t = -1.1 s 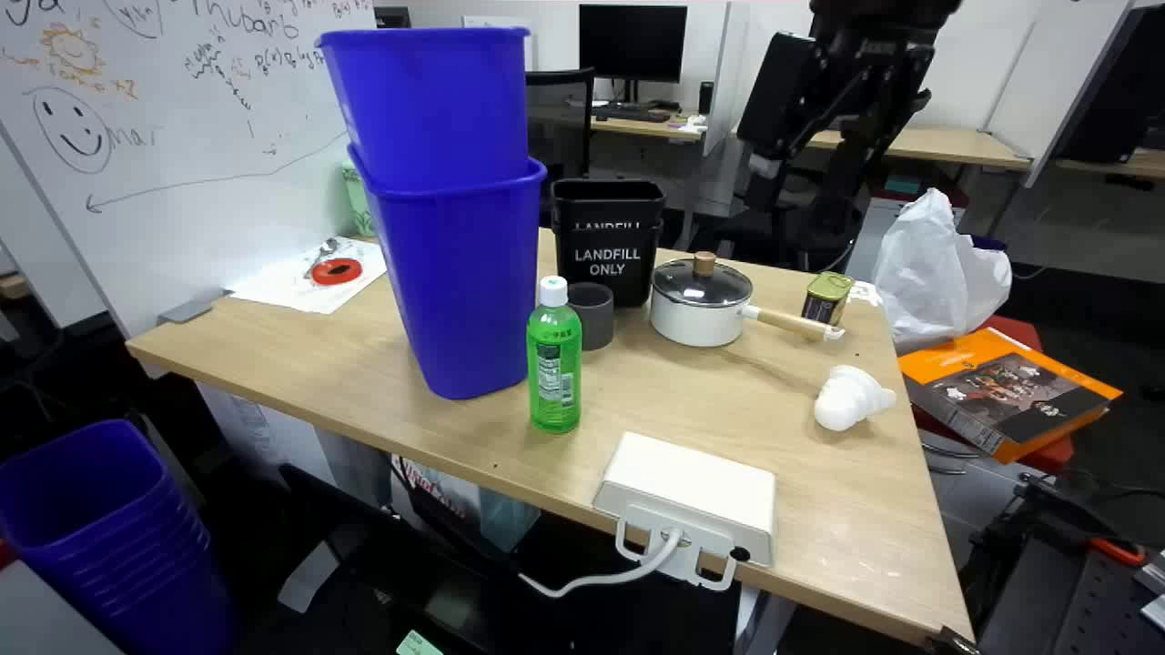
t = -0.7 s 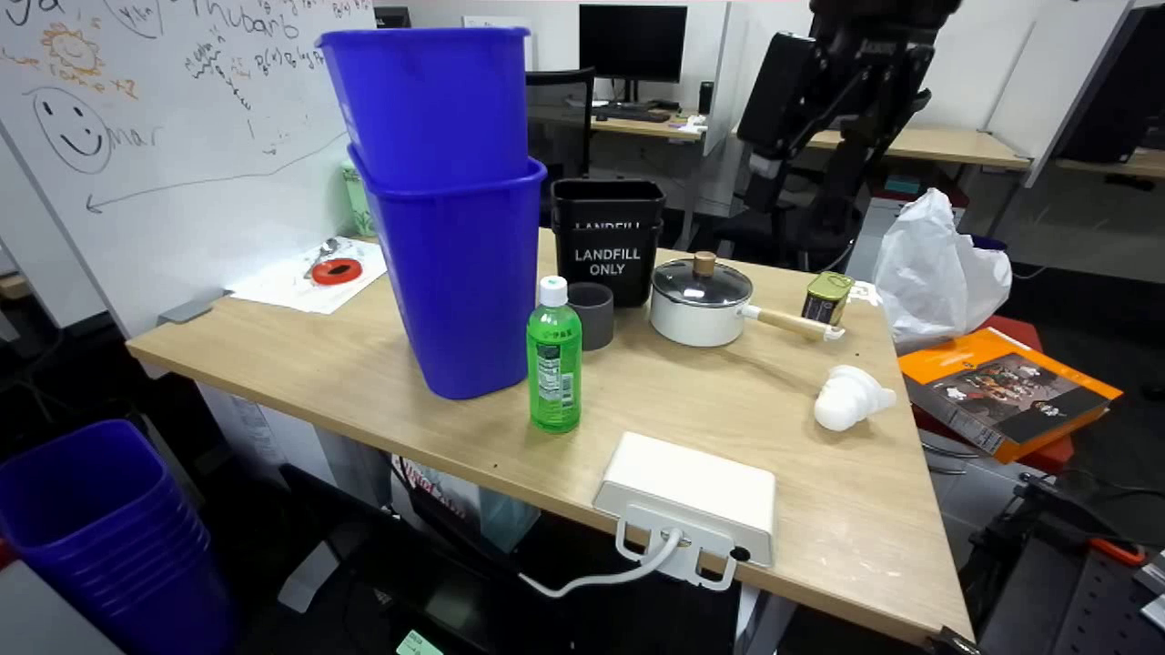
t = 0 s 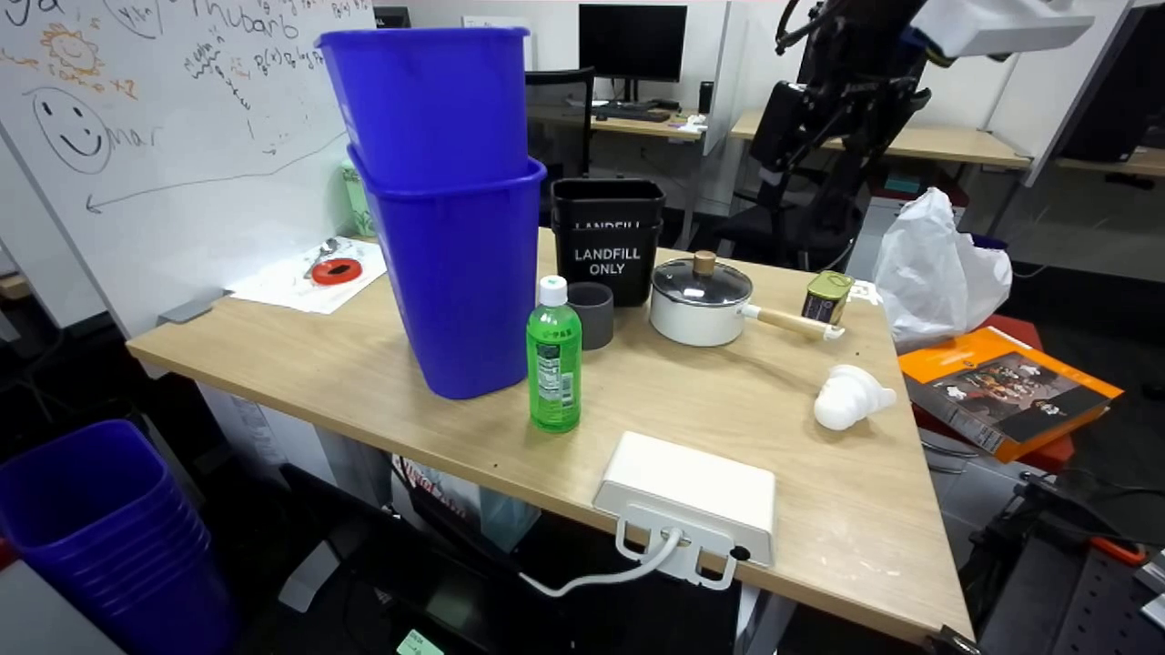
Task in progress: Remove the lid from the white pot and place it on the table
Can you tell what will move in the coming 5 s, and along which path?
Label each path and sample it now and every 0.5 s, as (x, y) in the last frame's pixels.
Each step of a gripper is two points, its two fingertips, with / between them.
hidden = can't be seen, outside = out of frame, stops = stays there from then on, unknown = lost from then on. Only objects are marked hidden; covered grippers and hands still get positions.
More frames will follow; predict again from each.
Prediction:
gripper: (830, 189)/(767, 205) (820, 191)/(759, 206) (815, 203)/(757, 222) (780, 241)/(729, 261) (770, 243)/(721, 264) (770, 240)/(721, 260) (767, 220)/(719, 237) (766, 223)/(718, 238) (768, 227)/(719, 241) (761, 252)/(713, 260) (747, 254)/(701, 261)

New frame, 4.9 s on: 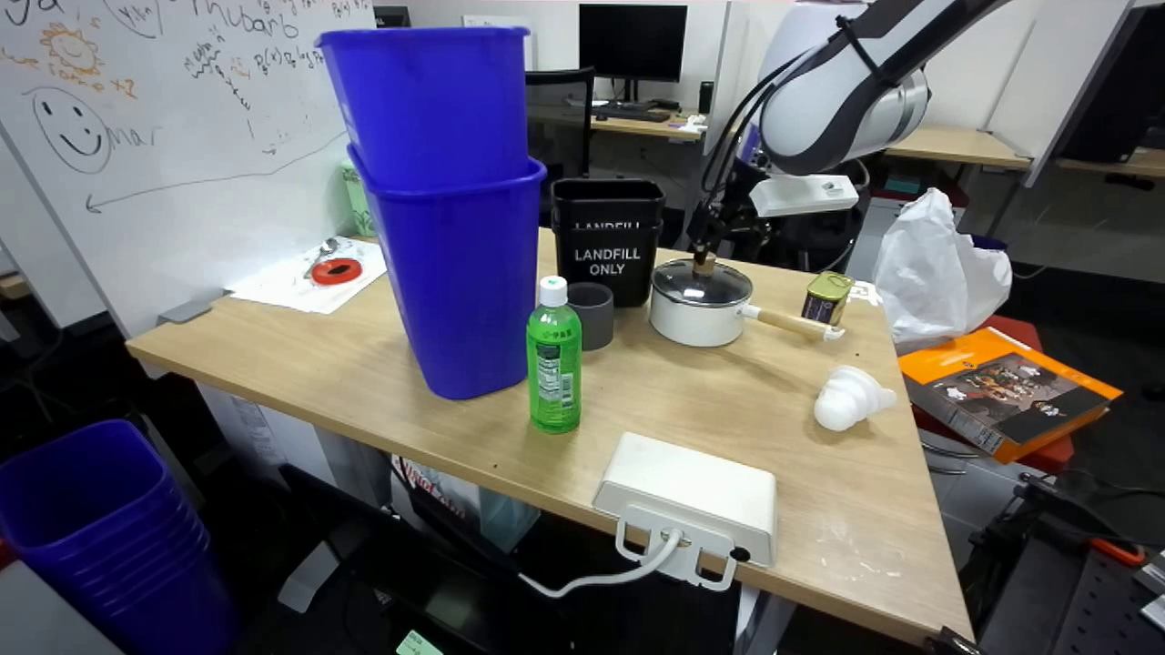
glass lid with wooden knob: (703, 280) (703, 280) (703, 280) (705, 269) (708, 250) (721, 253) (745, 280) (774, 330) (761, 376) (725, 410) (699, 414)
gripper: (748, 254)/(702, 261) (741, 258)/(696, 266) (726, 262)/(696, 267) (716, 265)/(698, 268) (724, 249)/(705, 253) (722, 215)/(702, 217) (748, 231)/(725, 236) (784, 307)/(761, 314) (773, 357)/(751, 365) (734, 392)/(712, 398) (716, 357)/(683, 363)

